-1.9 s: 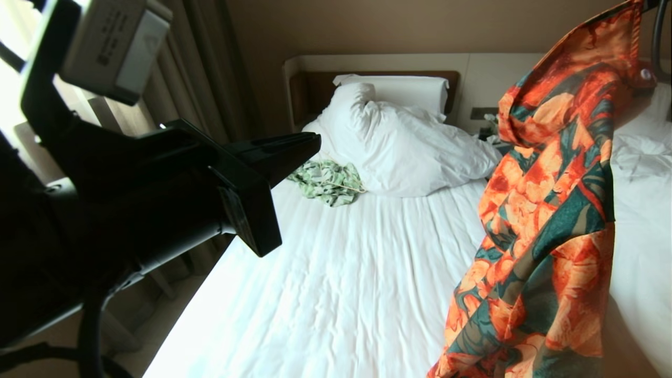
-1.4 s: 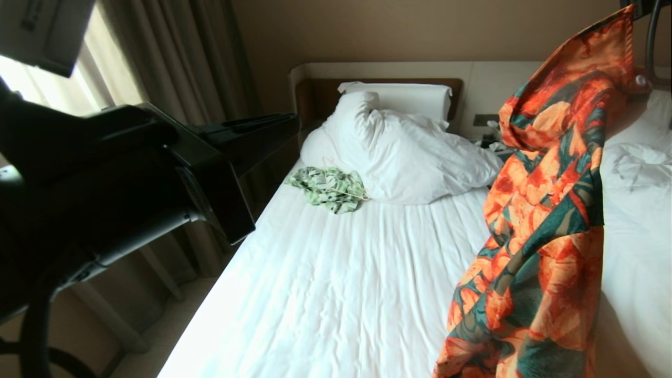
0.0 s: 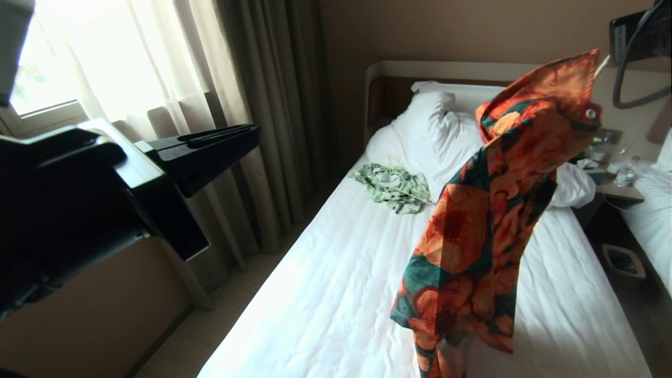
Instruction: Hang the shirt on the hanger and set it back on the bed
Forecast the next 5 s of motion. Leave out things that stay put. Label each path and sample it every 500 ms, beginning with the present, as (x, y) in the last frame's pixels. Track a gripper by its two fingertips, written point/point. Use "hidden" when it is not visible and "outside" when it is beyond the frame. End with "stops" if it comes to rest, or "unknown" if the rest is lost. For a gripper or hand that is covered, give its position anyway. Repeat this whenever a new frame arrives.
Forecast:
orange floral shirt: (491, 215) (474, 220) (467, 236) (496, 230) (494, 220) (492, 226) (489, 226) (485, 224) (491, 220) (492, 217) (476, 217)
cream wire hanger: (539, 128) (525, 140) (533, 168) (566, 154) (554, 139) (538, 147) (528, 151) (525, 152) (527, 147) (528, 143) (527, 137)
robot's left gripper: (256, 134)/(257, 134) (258, 132)/(259, 132) (258, 134)/(259, 135) (271, 135)/(273, 136) (379, 172)/(380, 173) (404, 201)/(409, 204) (410, 210)/(458, 239) (417, 217)/(477, 253) (401, 211)/(458, 242) (428, 221)/(429, 221) (390, 209)/(391, 210)
robot's right gripper: (630, 28)/(632, 28) (604, 64)/(606, 64) (637, 114)/(639, 115) outside (655, 60)/(657, 60) (628, 74)/(630, 74) (612, 78)/(614, 78) (607, 77)/(608, 77) (613, 67)/(614, 67) (612, 66)/(613, 66) (622, 50)/(624, 50)

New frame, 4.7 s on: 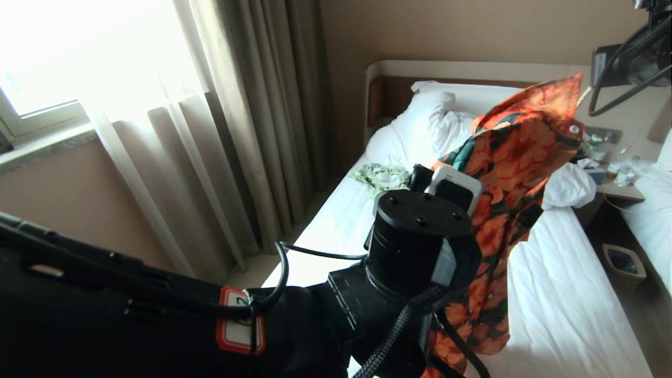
orange floral shirt: (491, 217) (469, 217) (470, 216) (491, 217) (506, 214) (524, 208) (543, 205) (547, 203) (551, 196) (554, 189) (551, 182)
cream wire hanger: (527, 142) (528, 135) (542, 135) (549, 140) (563, 135) (586, 129) (609, 126) (616, 116) (622, 105) (626, 93) (618, 84)
robot's left gripper: (421, 218)/(422, 218) (372, 210)/(373, 210) (362, 218)/(363, 218) (352, 201)/(378, 211) (274, 184)/(316, 196) (194, 195)/(195, 195) (148, 195)/(149, 196) (94, 206)/(96, 206) (58, 219)/(60, 219) (32, 234)/(33, 234) (21, 235)/(23, 234)
robot's right gripper: (612, 64)/(613, 64) (630, 45)/(631, 45) (648, 34)/(649, 34) (647, 34)/(649, 34) (650, 29)/(651, 29) outside outside outside outside outside outside

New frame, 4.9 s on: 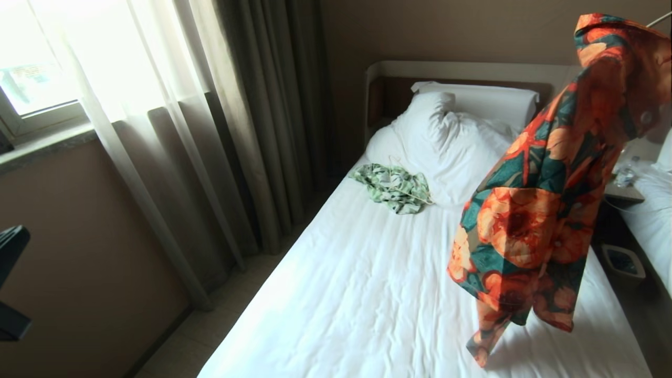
orange floral shirt: (553, 181) (537, 194) (512, 206) (487, 218) (476, 234) (475, 241) (486, 246) (492, 247) (482, 246) (475, 246) (475, 245)
cream wire hanger: (621, 82) (601, 101) (568, 117) (534, 133) (514, 149) (511, 152) (521, 162) (530, 166) (519, 161) (514, 162) (512, 162)
robot's left gripper: (21, 235)/(23, 234) (53, 223)/(55, 223) (168, 184)/(169, 184) (339, 175)/(340, 175) (426, 177)/(452, 191) (448, 155)/(497, 180) (478, 169)/(539, 200) (504, 169)/(575, 203) (460, 141)/(531, 168) (484, 169)/(555, 200) (501, 178)/(570, 210)
robot's right gripper: outside outside outside (621, 5)/(622, 4) (591, 35)/(593, 35) (586, 50)/(587, 50) (586, 53)/(587, 52) (591, 54)/(592, 54) (595, 63)/(596, 63) (592, 66)/(593, 66) (585, 65)/(586, 65)

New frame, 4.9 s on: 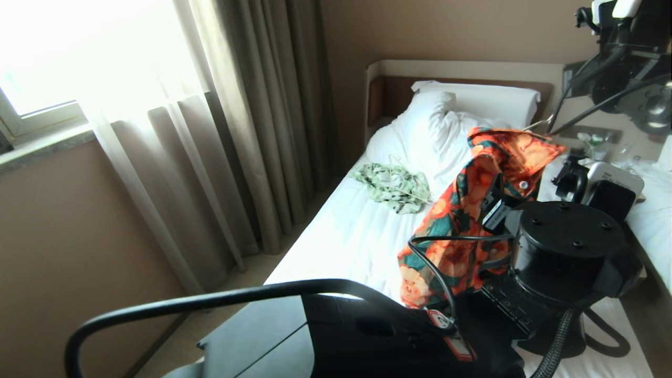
orange floral shirt: (476, 246) (473, 244) (475, 244) (473, 242) (474, 242) (476, 241) (469, 244) (460, 255) (443, 272) (434, 306) (428, 321)
cream wire hanger: (512, 163) (513, 161) (516, 159) (519, 155) (524, 152) (532, 149) (533, 137) (512, 118) (490, 126) (481, 150) (476, 180)
robot's left gripper: (499, 177)/(569, 208) (509, 182)/(578, 215) (472, 173)/(531, 199) (473, 170)/(509, 185) (486, 160)/(487, 160) (461, 157)/(462, 157) (387, 135)/(388, 136) (362, 159)/(369, 161) (338, 188)/(371, 199) (348, 232)/(387, 253) (362, 239)/(404, 262)
robot's right gripper: (586, 66)/(587, 66) (587, 63)/(589, 62) (594, 60)/(595, 60) (599, 58)/(600, 58) (606, 58)/(607, 58) (615, 62)/(617, 62) (622, 60)/(623, 60) (604, 75)/(605, 75) (579, 90)/(580, 90) (561, 107)/(562, 106) (557, 111)/(558, 111)

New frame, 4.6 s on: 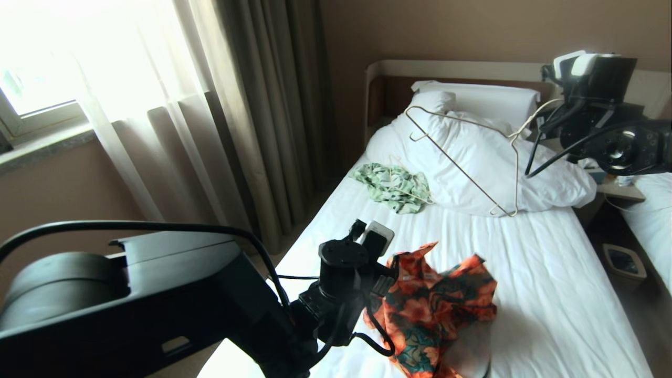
orange floral shirt: (433, 314) (427, 322) (422, 331) (420, 334) stops
cream wire hanger: (480, 155) (475, 186) (471, 218) (473, 248) (480, 279) (486, 310) (488, 320) stops
robot's left gripper: (354, 236)/(394, 258) (360, 238)/(401, 261) (338, 258)/(344, 261) (290, 253)/(291, 254) (275, 243)/(276, 243) (253, 232)/(254, 232) (225, 218)/(226, 218) (146, 217)/(148, 217) outside outside outside
robot's right gripper: (559, 109)/(560, 108) (556, 113)/(557, 113) (540, 161)/(541, 161) (537, 240)/(537, 239) (520, 281)/(533, 266) (530, 309)/(548, 276) (542, 286)/(547, 280) (604, 247)/(605, 247) outside outside outside

